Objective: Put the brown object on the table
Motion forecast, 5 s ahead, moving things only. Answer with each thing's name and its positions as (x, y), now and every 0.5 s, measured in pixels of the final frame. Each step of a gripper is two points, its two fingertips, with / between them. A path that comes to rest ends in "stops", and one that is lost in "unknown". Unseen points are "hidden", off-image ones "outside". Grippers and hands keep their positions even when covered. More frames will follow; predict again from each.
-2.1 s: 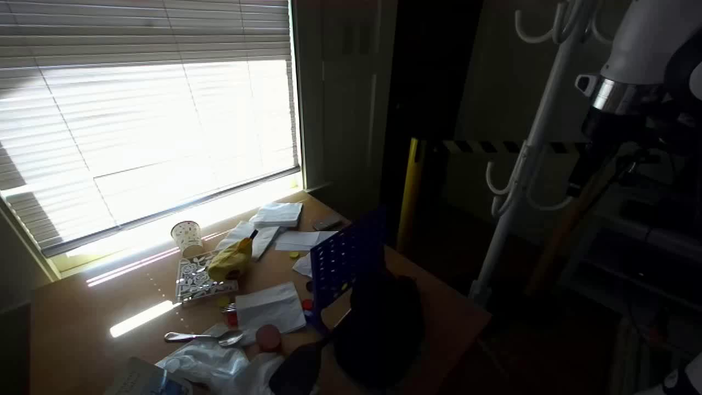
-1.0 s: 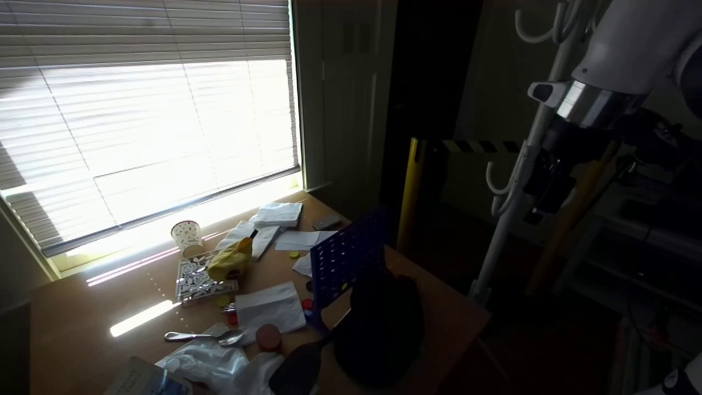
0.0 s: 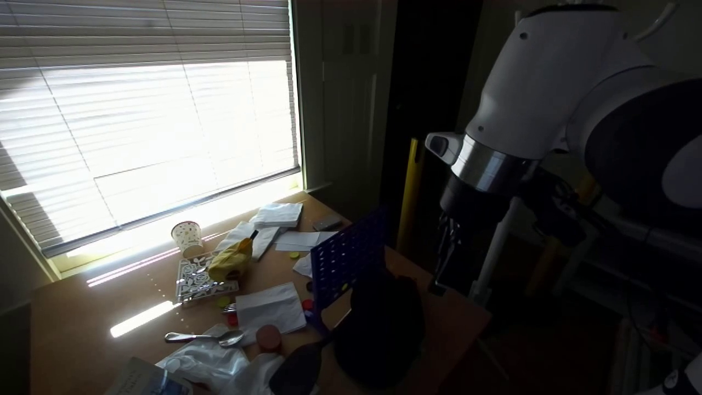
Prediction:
gripper: (436, 250)/(432, 287) (437, 246)/(433, 283) (399, 287)/(393, 329) (353, 300)/(324, 334) (334, 332)/(293, 367) (333, 327)/(293, 361) (319, 335)/(281, 366) (291, 336)/(253, 362) (287, 326)/(251, 349) (289, 323)/(254, 346) (292, 325)/(259, 346)

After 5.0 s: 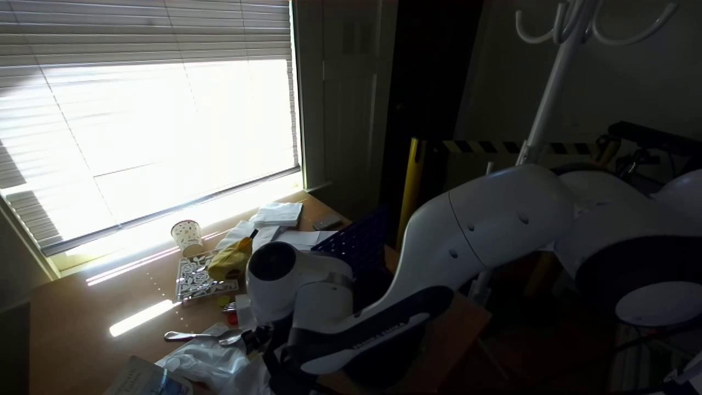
brown round container: hidden hidden hidden hidden hidden hidden (282, 339) (316, 349) (347, 358) (355, 361) hidden
gripper: (292, 325)/(259, 346) (288, 324)/(255, 343) (285, 323)/(254, 341) (279, 328)/(259, 340) (279, 329)/(258, 342) (286, 313)/(265, 328) (290, 329)/(269, 347) (337, 340)/(318, 361) (356, 349)/(337, 371) (368, 353)/(350, 376) (392, 363)/(379, 389)

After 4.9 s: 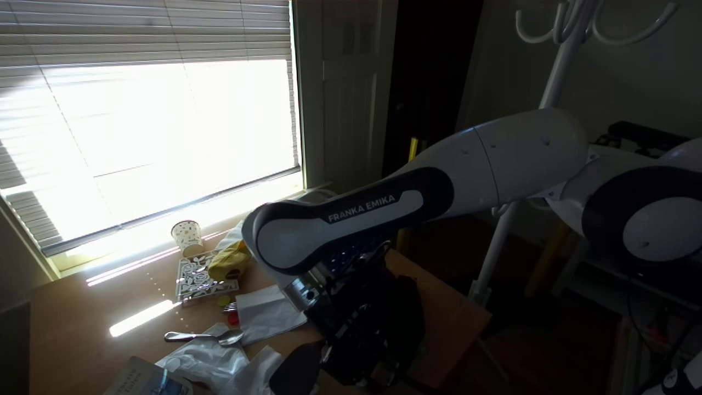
gripper: (391, 361)/(377, 387) (399, 384)/outside outside outside outside outside outside outside outside outside outside

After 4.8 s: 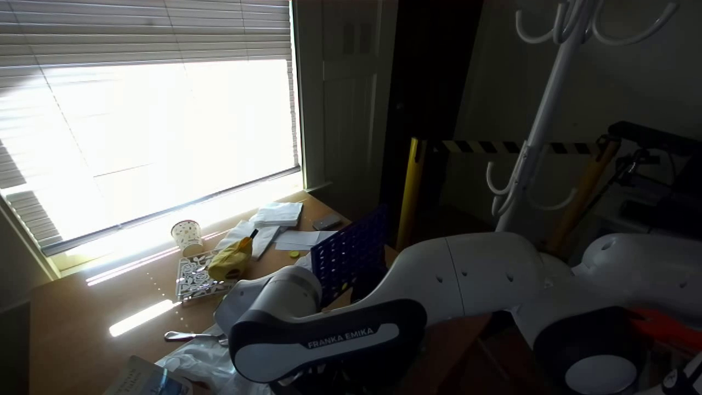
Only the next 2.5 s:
gripper: outside (362, 394)/outside (355, 379)/outside (335, 352)/outside (320, 323)/(298, 363) (317, 322)/(301, 365)

